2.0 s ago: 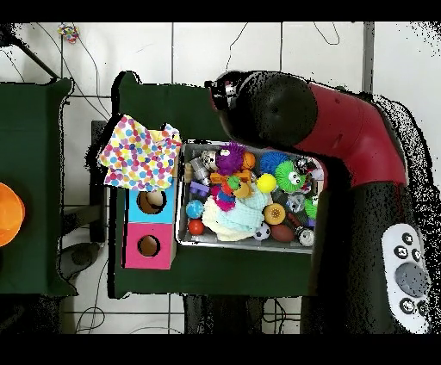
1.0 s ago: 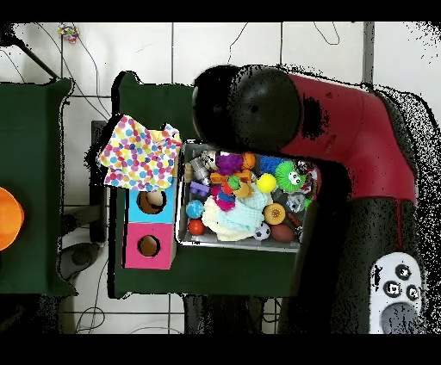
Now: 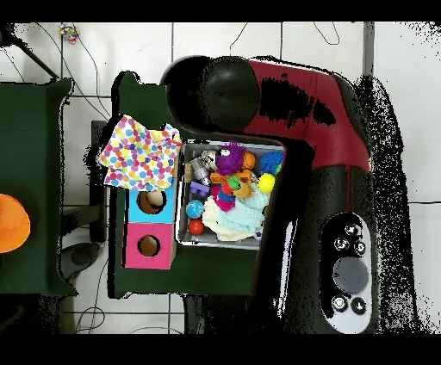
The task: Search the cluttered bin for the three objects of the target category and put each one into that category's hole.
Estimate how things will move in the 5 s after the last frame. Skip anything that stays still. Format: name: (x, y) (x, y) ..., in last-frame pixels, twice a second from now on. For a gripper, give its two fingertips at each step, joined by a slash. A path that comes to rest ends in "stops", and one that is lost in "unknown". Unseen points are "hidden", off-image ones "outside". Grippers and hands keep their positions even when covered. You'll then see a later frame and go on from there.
orange bowl: (8, 223) (4, 224) (2, 227) (1, 231) (0, 233) hidden hidden hidden hidden hidden hidden
gripper: (231, 81)/(231, 81) (231, 98)/(231, 98) (225, 104)/(225, 104) (202, 113)/(202, 113) (192, 115)/(192, 115) (198, 111)/(198, 111) (198, 113)/(198, 113) (174, 126)/(174, 126) (170, 134)/(170, 134) (204, 132)/(204, 132) (213, 140)/(213, 140)

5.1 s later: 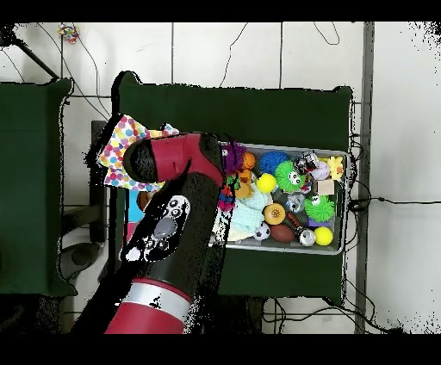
gripper: (213, 141)/(213, 141) (187, 153)/(187, 153) (164, 147)/(164, 147) (179, 133)/(179, 133) (209, 121)/(209, 121) (190, 122)/(190, 122) (185, 126)/(185, 126) (184, 138)/(184, 138) (187, 140)/(187, 140) (171, 153)/(171, 153) (158, 162)/(158, 162)

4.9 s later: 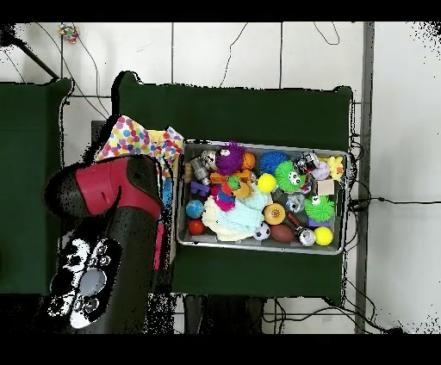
gripper: (158, 161)/(158, 161) (173, 159)/(173, 159) (188, 158)/(188, 158) (178, 161)/(178, 161) (169, 151)/(169, 151) (196, 147)/(196, 147) (169, 165)/(169, 165) (121, 175)/(121, 175) (108, 170)/(108, 170) (148, 150)/(148, 150) (158, 151)/(158, 151)

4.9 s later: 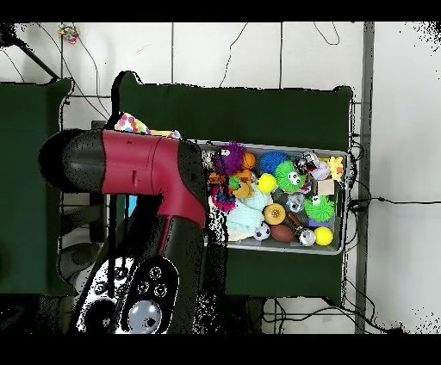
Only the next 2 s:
gripper: (159, 149)/(159, 149) (155, 160)/(155, 160) (166, 166)/(166, 166) (182, 163)/(182, 163) (181, 149)/(181, 149)

